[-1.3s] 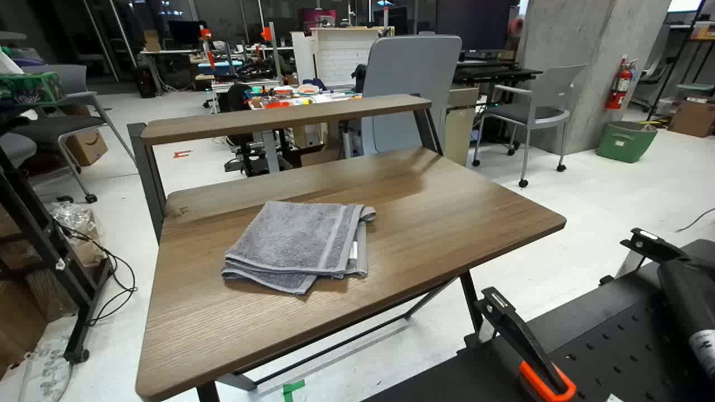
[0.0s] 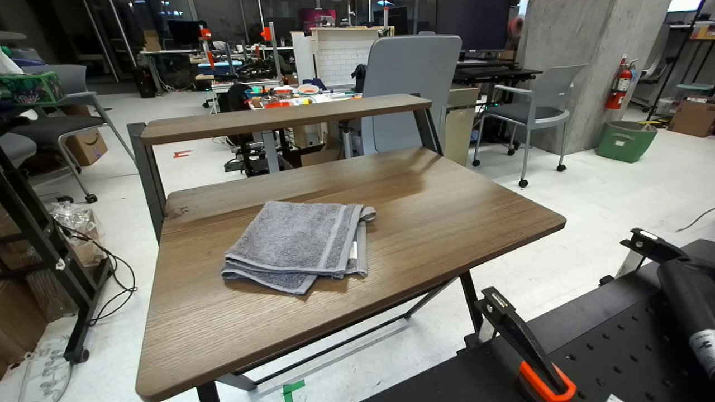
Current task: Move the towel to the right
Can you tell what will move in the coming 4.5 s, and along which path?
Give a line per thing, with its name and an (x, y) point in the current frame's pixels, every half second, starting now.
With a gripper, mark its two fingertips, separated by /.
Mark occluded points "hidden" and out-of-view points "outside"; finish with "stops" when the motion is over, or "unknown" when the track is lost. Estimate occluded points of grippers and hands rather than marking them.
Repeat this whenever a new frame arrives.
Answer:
folded gray towel: (299, 243) (299, 243) (299, 243) (299, 243) (299, 243) (300, 243) (310, 239) (357, 220) (404, 201) (436, 189)
gripper: outside outside (489, 44)/(456, 56) (389, 102)/(356, 118) (349, 178)/(321, 199) (345, 209)/(322, 234) (351, 212)/(331, 237) (388, 199)/(371, 221) (447, 184)/(430, 202) (473, 177)/(454, 194)

